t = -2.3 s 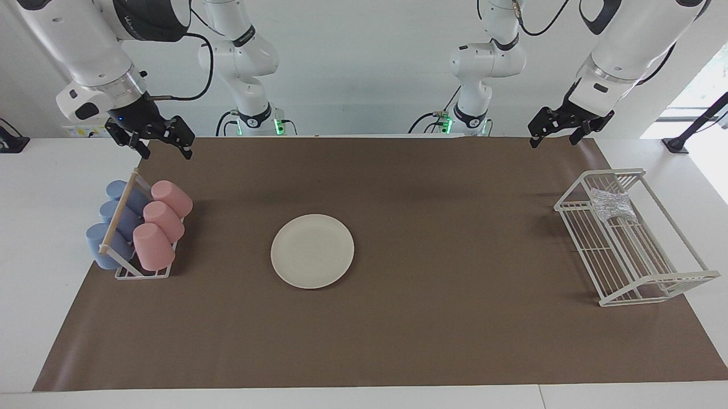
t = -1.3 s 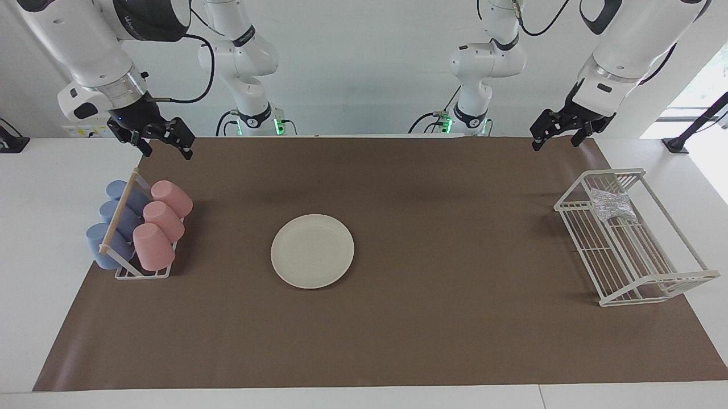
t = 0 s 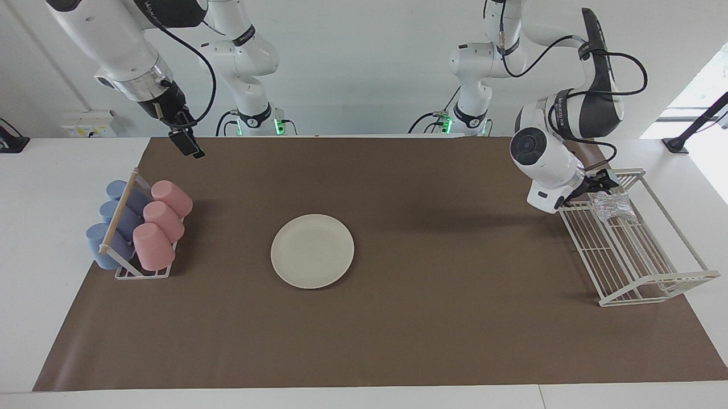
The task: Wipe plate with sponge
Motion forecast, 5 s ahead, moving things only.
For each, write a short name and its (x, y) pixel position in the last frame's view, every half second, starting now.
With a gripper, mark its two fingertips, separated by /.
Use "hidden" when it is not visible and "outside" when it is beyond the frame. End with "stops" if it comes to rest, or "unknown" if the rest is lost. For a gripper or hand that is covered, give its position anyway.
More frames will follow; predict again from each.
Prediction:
silver mesh sponge: (612, 204) (612, 204) (614, 205) (604, 202) (569, 194) (498, 180) (446, 165) (399, 154) (381, 150) stops
robot's left gripper: (571, 203)/(609, 191) (583, 204)/(617, 192) (600, 200)/(602, 200) (599, 201)/(600, 201) (553, 182)/(554, 182) (506, 168)/(507, 168) (460, 155)/(460, 155) (415, 142)/(416, 143) (393, 139)/(393, 139) stops
robot's right gripper: (193, 127)/(200, 156) (224, 120)/(228, 150) (242, 116)/(246, 147) (241, 116)/(246, 146) (235, 117)/(240, 147) (236, 117)/(241, 147) (248, 115)/(253, 145) (264, 113)/(268, 142) (297, 110)/(301, 137) (329, 111)/(333, 136) (355, 121)/(359, 143)

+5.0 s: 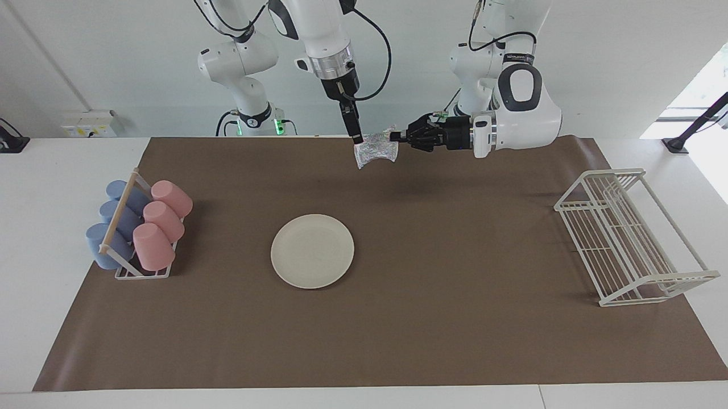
silver mesh sponge: (377, 148) (375, 144) (379, 144) (381, 143) (382, 142) (382, 142) (374, 153) (336, 198) (327, 227) (322, 236) (303, 248)
robot's left gripper: (392, 137)/(392, 137) (392, 134)/(392, 134) (396, 133)/(396, 134) (395, 130)/(395, 130) (395, 129)/(395, 130) (395, 125)/(397, 132) (405, 123)/(414, 141) (410, 129)/(423, 146) stops
robot's right gripper: (355, 121)/(359, 143) (363, 125)/(366, 148) (367, 130)/(369, 149) (380, 138)/(380, 141) (380, 139)/(380, 140) (380, 139)/(380, 140) (372, 150)/(372, 151) (326, 205)/(327, 206) (321, 225)/(322, 225) (318, 238)/(319, 239) (300, 248)/(300, 248)

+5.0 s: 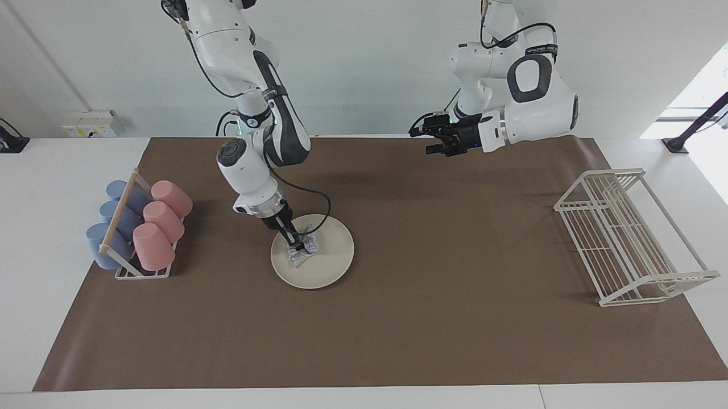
silver mesh sponge: (303, 248) (320, 243) (318, 246) (311, 251) (329, 241) (328, 226) (333, 198) (343, 165) (345, 133) (348, 127) (348, 127)
robot's left gripper: (412, 134)/(426, 150) (412, 134)/(426, 150) (414, 138)/(430, 153) (414, 138)/(430, 153) (414, 139)/(430, 154) (415, 141)/(430, 155) (419, 148)/(434, 160) (421, 151)/(436, 161) (420, 154)/(430, 160) (395, 137)/(409, 144) (372, 127)/(387, 135)
robot's right gripper: (300, 248)/(300, 248) (321, 241)/(322, 242) (321, 246)/(321, 247) (303, 253)/(303, 254) (332, 241)/(332, 242) (327, 228)/(327, 229) (321, 200)/(322, 201) (341, 164)/(342, 165) (340, 131)/(341, 132) (344, 125)/(345, 126) (344, 125)/(345, 126)

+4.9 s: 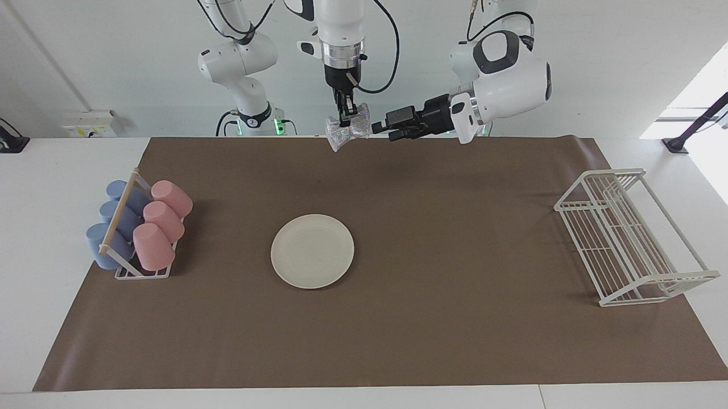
silver mesh sponge: (348, 127) (348, 127) (348, 127) (348, 127) (348, 127) (348, 128) (365, 139) (425, 169) (506, 177) (574, 186) (618, 208)
robot's left gripper: (375, 128)/(390, 136) (365, 126)/(380, 133) (367, 129)/(371, 131) (362, 125)/(366, 128) (359, 123)/(365, 126) (361, 123)/(361, 124) (373, 132)/(374, 133) (436, 168)/(437, 167) (510, 171)/(512, 170) (577, 169)/(579, 168) (619, 198)/(621, 198)
robot's right gripper: (344, 125)/(345, 126) (344, 125)/(345, 126) (344, 125)/(345, 126) (344, 125)/(345, 126) (344, 125)/(345, 126) (344, 125)/(345, 126) (295, 113)/(313, 131) (206, 129)/(240, 142) (179, 148)/(218, 152) (168, 162)/(209, 162) (163, 155)/(204, 155)

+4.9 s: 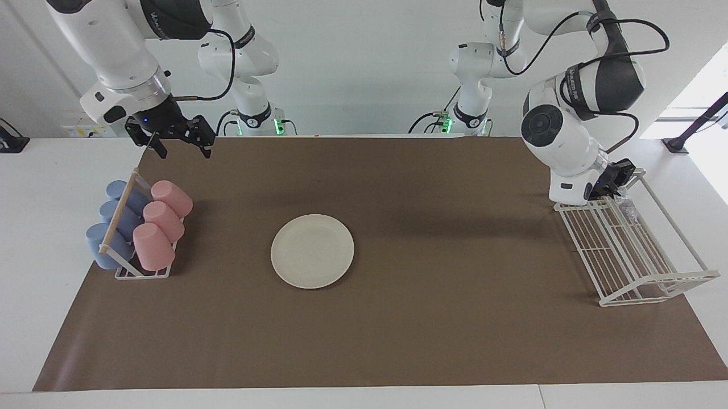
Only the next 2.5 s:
silver mesh sponge: (615, 206) (630, 216) (626, 217) (619, 219) stops
robot's left gripper: (616, 194)/(618, 193) (620, 208)/(622, 207) (612, 214)/(614, 213) (600, 224)/(622, 207) (586, 227)/(617, 203) (569, 202)/(603, 185)

